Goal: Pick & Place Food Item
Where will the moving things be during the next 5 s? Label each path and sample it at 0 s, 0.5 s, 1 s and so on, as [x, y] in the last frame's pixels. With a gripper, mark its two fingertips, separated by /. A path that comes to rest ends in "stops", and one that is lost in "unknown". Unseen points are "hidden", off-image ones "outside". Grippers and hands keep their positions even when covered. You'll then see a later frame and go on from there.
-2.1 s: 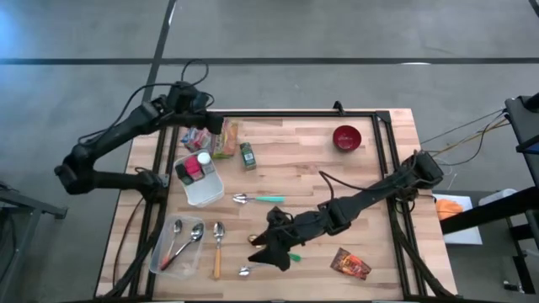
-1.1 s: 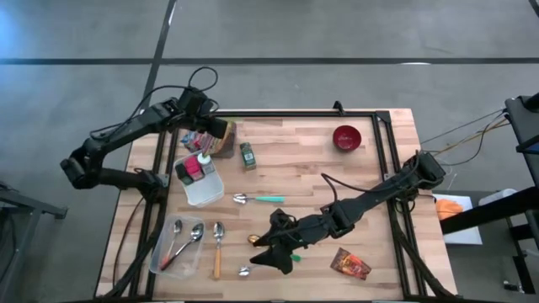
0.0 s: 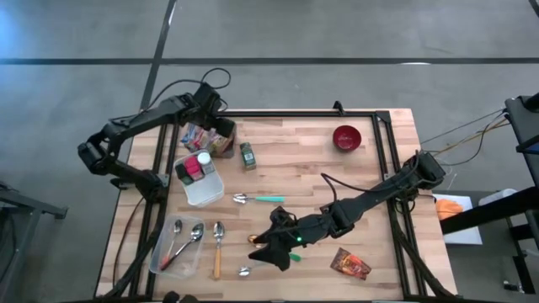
teal-handled spoon: [259, 199] [259, 199] [259, 199] [259, 199] [259, 199] [259, 199] [262, 195] [267, 185] [265, 177] [262, 173] [259, 168]
robot's left gripper: [218, 126]/[226, 129] [219, 131]/[230, 137] [218, 150]/[226, 159] [217, 188]/[221, 201] [214, 197]/[216, 211] [213, 197]/[216, 211] [213, 197]/[215, 211] [213, 198]/[216, 211] [229, 183]/[234, 192] [256, 172]/[257, 178] [272, 169]/[274, 177]
robot's right gripper: [249, 256]/[253, 242] [259, 235]/[272, 225] [269, 216]/[280, 202] [264, 205]/[271, 186] [263, 210]/[269, 192] [271, 207]/[275, 195] [279, 202]/[280, 199] [280, 198]/[281, 196] [276, 185]/[278, 183] [266, 177]/[268, 175] [267, 188]/[269, 186]

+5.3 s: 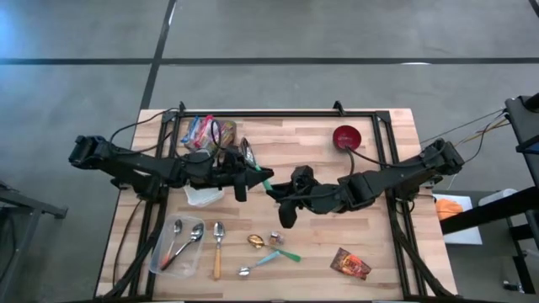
teal-handled spoon: [257, 166] [255, 175] [249, 180] [222, 201] [195, 223] [178, 237] [176, 240] [175, 244] [177, 245] stops
robot's left gripper: [273, 174]/[273, 175] [268, 175]/[268, 176] [262, 181]/[262, 182] [238, 200]/[239, 202] [200, 223]/[200, 225] [184, 245]/[184, 247] [179, 251]/[180, 253] [176, 251]/[177, 252] [176, 252]/[179, 254] [176, 252]/[180, 255] [172, 252]/[183, 260]
robot's right gripper: [267, 189]/[269, 186] [264, 190]/[269, 182] [261, 193]/[271, 178] [265, 196]/[276, 180] [270, 208]/[280, 191] [274, 210]/[283, 192] [276, 218]/[284, 200] [277, 220]/[284, 202] stops

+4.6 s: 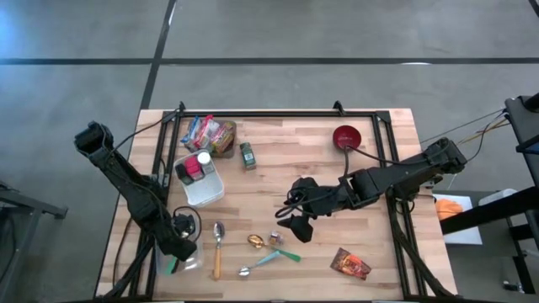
red-brown seasoning packet: [350, 264] [350, 264] [350, 264] [350, 264] [350, 264] [350, 264] [350, 264] [350, 264] [330, 250] [310, 236] [296, 227]
robot's left gripper: [175, 252]/[180, 255] [171, 253]/[183, 261] [182, 254]/[193, 261] [194, 254]/[203, 261] [210, 242]/[217, 250] [216, 236]/[223, 243] [216, 238]/[223, 245] [217, 237]/[224, 244] [224, 234]/[231, 240] [251, 221]/[254, 231] [268, 219]/[270, 227]
robot's right gripper: [278, 223]/[284, 205] [278, 224]/[284, 205] [280, 225]/[286, 206] [311, 222]/[321, 206] [349, 256]/[360, 239] [355, 277]/[366, 260] [356, 277]/[366, 259] [358, 273]/[362, 266] [351, 272]/[353, 269] [319, 251]/[320, 248] [290, 234]/[292, 231]

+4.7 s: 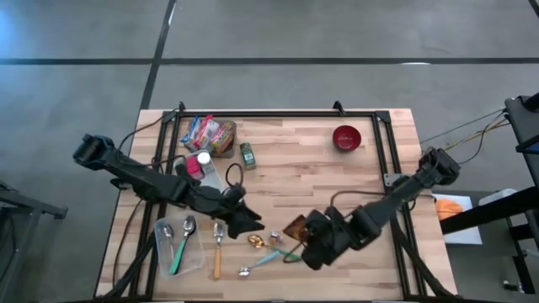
red-brown seasoning packet: [302, 231] [292, 224] [282, 217] [280, 219] [276, 218] [261, 205] [243, 190] hidden [208, 173] stops
robot's left gripper: [261, 220]/[263, 229] [274, 217]/[277, 226] [284, 219]/[286, 227] [284, 225]/[284, 225] [282, 224]/[282, 224] [265, 204]/[265, 204] [239, 187]/[239, 187] [206, 172]/[206, 172] [210, 177]/[210, 177] [212, 172]/[212, 172] [213, 173]/[213, 173]
robot's right gripper: [305, 241]/[307, 238] [286, 230]/[288, 227] [280, 230]/[282, 227] [278, 231]/[279, 227] [271, 234]/[277, 222] [269, 230]/[277, 214] [270, 221]/[278, 204] stops

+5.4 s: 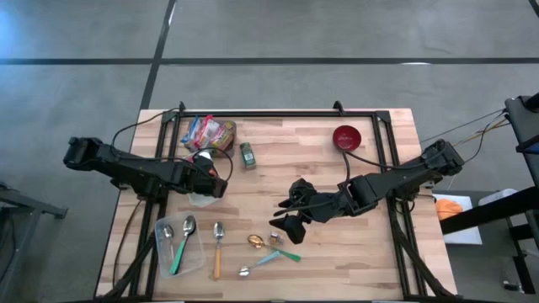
robot's left gripper: [212, 176]/[212, 176] [210, 177]/[214, 179] [209, 177]/[219, 182] [201, 173]/[215, 179] [203, 170]/[216, 177] [209, 181]/[219, 191] [217, 190]/[225, 202] [231, 199]/[236, 212] stops
robot's right gripper: [270, 222]/[279, 206] [270, 222]/[279, 206] [270, 222]/[279, 206] [270, 223]/[279, 205] [267, 226]/[276, 208] [270, 240]/[276, 219] [275, 253]/[278, 232] [278, 251]/[281, 230] [280, 252]/[284, 232] [277, 252]/[281, 232] [276, 251]/[280, 231]

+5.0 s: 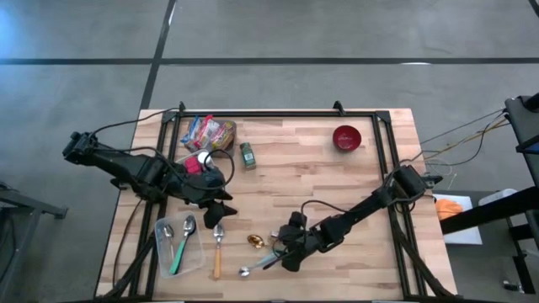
small clear spice jar: [275, 240] [275, 240] [275, 240] [266, 240] [261, 227] [258, 221] [257, 216] [256, 211] [256, 186] [257, 176] [258, 177]
robot's left gripper: [232, 199]/[237, 212] [232, 199]/[237, 212] [232, 200]/[237, 212] [233, 204]/[241, 211] [247, 213]/[256, 218] [251, 216]/[259, 222] [254, 219]/[258, 223] [259, 217]/[261, 221] [263, 188]/[260, 194] [263, 171]/[260, 176] [264, 179]/[259, 184]
robot's right gripper: [276, 251]/[280, 231] [277, 246]/[279, 236] [278, 246]/[279, 237] [272, 246]/[273, 237] [260, 233]/[262, 223] [256, 227]/[258, 216] [255, 225]/[258, 214] [260, 220]/[264, 203] [270, 198]/[276, 179] [269, 186]/[274, 169] [263, 189]/[267, 170]

